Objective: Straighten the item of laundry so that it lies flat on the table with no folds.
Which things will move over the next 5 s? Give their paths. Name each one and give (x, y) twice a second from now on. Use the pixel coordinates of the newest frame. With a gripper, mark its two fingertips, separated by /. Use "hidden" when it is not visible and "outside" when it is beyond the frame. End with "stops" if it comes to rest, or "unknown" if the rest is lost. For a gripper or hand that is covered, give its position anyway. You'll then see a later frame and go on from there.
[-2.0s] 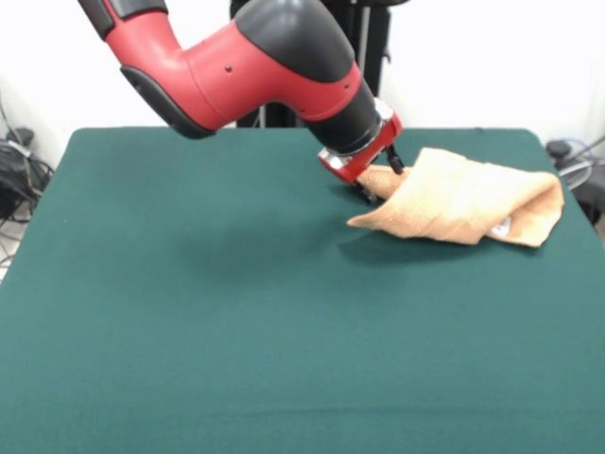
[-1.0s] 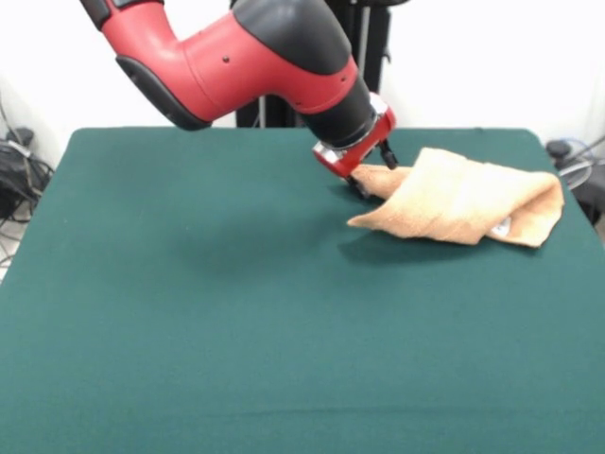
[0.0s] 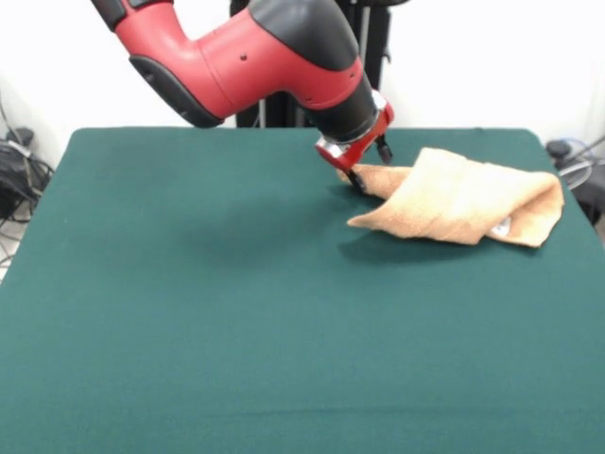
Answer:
orange towel: (459, 199) (459, 200) (458, 202) (458, 202) (458, 202) (458, 202) (458, 202) (458, 202) (457, 201) (451, 197) (430, 182)
gripper: (387, 161)/(369, 182) (395, 165)/(378, 187) (396, 178)/(380, 199) (395, 178)/(380, 199) (395, 178)/(380, 199) (390, 185)/(384, 193) (386, 189)/(386, 189) (387, 188)/(387, 188) (384, 179)/(384, 179) (380, 166)/(380, 166) (368, 141)/(368, 141)

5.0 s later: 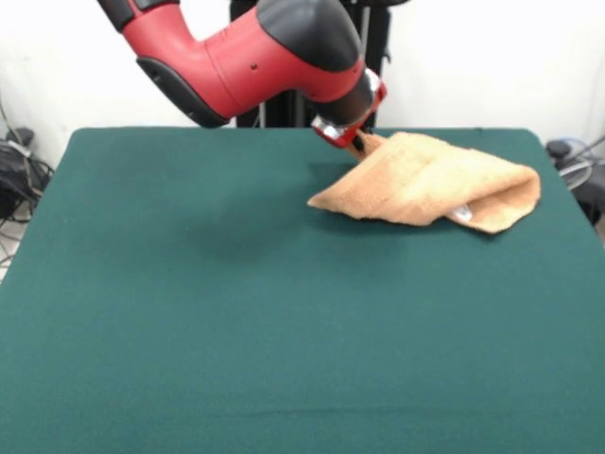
orange towel: (430, 182) (405, 170) (395, 166) (394, 162) (390, 160) (389, 162) (393, 163) (399, 168) (399, 169) (399, 170) (413, 179)
gripper: (369, 142)/(369, 142) (349, 127)/(349, 127) (340, 121)/(340, 121) (340, 110)/(340, 110) (341, 105)/(341, 105) (337, 107)/(337, 107) (346, 104)/(346, 104) (365, 109)/(365, 109) (365, 113)/(365, 113) (363, 112)/(363, 112) (389, 117)/(389, 117)

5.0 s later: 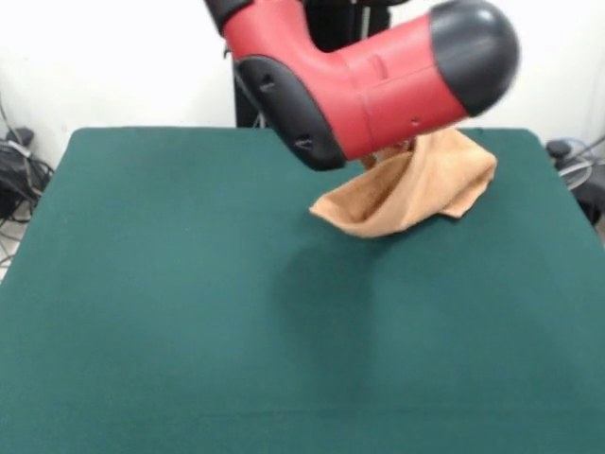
orange towel: (413, 179) (429, 206) (428, 211) (425, 216) (415, 228) (408, 226) (409, 227) (404, 224) (406, 221) (411, 220) (407, 217)
gripper: (395, 119)/(395, 119) (433, 138)/(433, 138) (433, 147)/(433, 147) (419, 147)/(419, 147) (381, 205)/(381, 205) (350, 226)/(350, 226) (352, 220)/(352, 220) (344, 210)/(344, 210) (354, 207)/(354, 207) (367, 193)/(367, 193) (366, 158)/(366, 158)

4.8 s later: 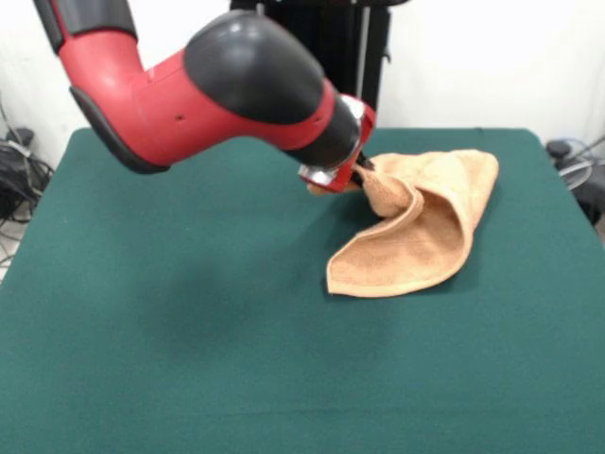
orange towel: (414, 219) (397, 214) (394, 218) (404, 234) (406, 246) (406, 248) (406, 248) (406, 248) (406, 248) (404, 247) (401, 246)
gripper: (371, 174)/(371, 174) (344, 134)/(344, 134) (326, 128)/(326, 128) (330, 136)/(330, 136) (361, 177)/(361, 177) (357, 208)/(357, 208) (356, 209)/(356, 209) (353, 209)/(353, 209) (362, 204)/(352, 215) (368, 197)/(346, 222) (360, 197)/(338, 221)

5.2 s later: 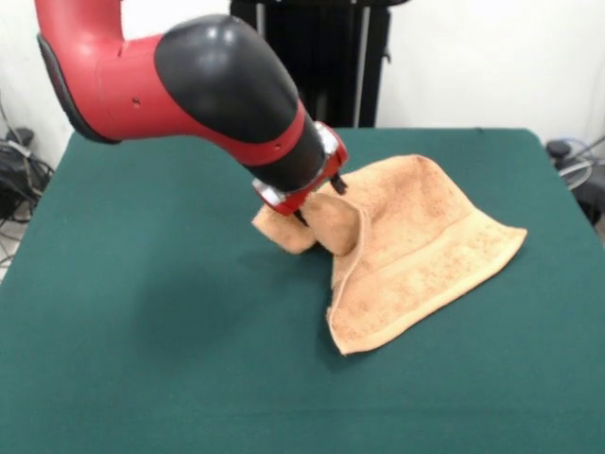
gripper: (342, 193)/(320, 217) (292, 165)/(266, 191) (234, 184)/(204, 210) (209, 227)/(175, 251) (232, 213)/(194, 238) (242, 154)/(199, 177) (244, 107)/(199, 129) (333, 71)/(293, 95) (460, 27)/(426, 52) (490, 23)/(455, 46) (456, 100)/(423, 121)

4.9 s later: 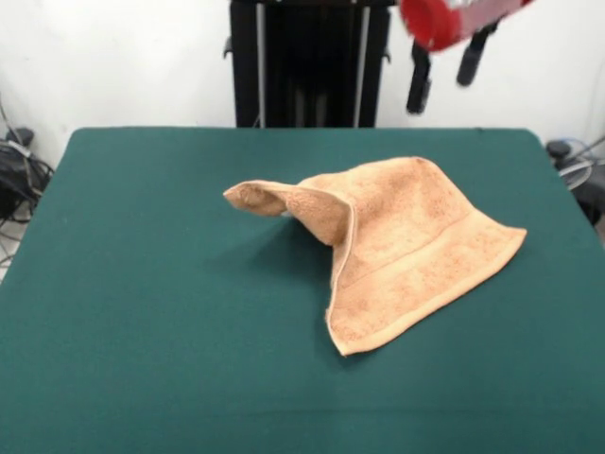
gripper: (461, 83)/(427, 104) (448, 134)/(417, 154) (441, 127)/(413, 147) (415, 144)/(386, 163) (409, 159)/(381, 177) (397, 154)/(370, 172) (368, 168)/(340, 184) (356, 182)/(328, 197) (354, 183)/(327, 198) (355, 178)/(326, 194) (344, 183)/(313, 198)

